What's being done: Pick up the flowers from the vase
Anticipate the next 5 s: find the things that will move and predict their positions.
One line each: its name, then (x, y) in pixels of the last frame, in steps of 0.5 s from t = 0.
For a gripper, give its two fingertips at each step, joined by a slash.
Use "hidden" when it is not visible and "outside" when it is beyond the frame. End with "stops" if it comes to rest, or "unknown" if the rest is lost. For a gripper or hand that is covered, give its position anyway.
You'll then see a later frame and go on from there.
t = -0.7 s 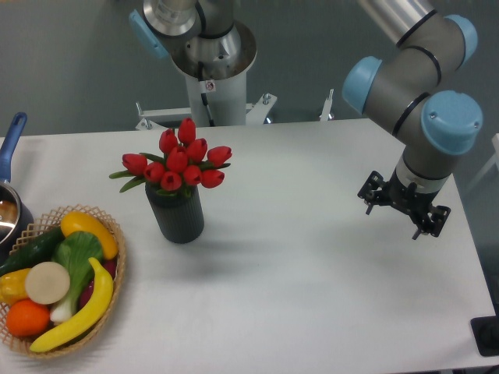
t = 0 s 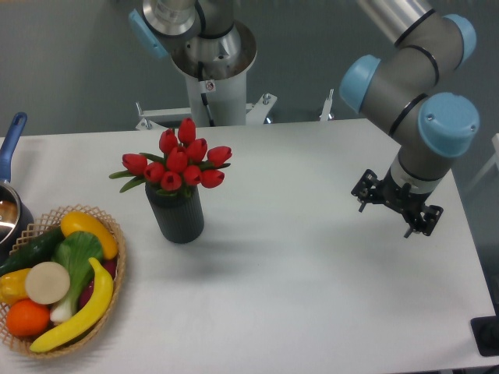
red tulip bouquet: (177, 167) (177, 167) (177, 167) (177, 167) (171, 170) (167, 171) (162, 169) (160, 165) (160, 159) (167, 148) (181, 135)
dark cylindrical vase: (175, 207) (175, 207) (175, 207) (175, 207) (175, 207) (176, 208) (175, 207) (168, 198) (166, 195) stops
gripper: (411, 232)/(369, 209) (377, 232)/(332, 209) (288, 194)/(250, 167) (233, 192)/(198, 161) (208, 180)/(175, 148) (193, 186)/(162, 151) (172, 176)/(163, 166) (167, 166)/(167, 166) (165, 159)/(165, 159) (168, 147)/(168, 147) (184, 134)/(184, 134)

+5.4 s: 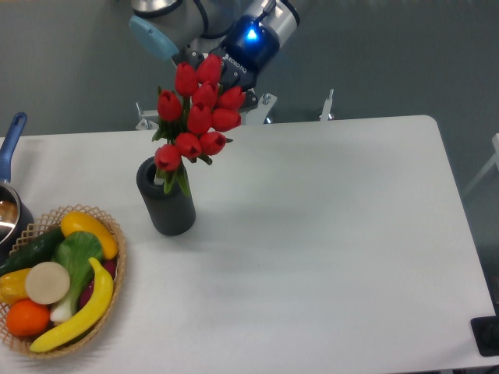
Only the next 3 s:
red tulip bouquet: (193, 123) (205, 106) (221, 91) (256, 105) (270, 160) (283, 215) (294, 252)
gripper: (190, 127)/(190, 127) (183, 112)/(183, 112) (202, 93)/(202, 93) (255, 108)/(255, 108) (313, 147)/(313, 147) (307, 191)/(303, 190) (312, 233)/(308, 231)

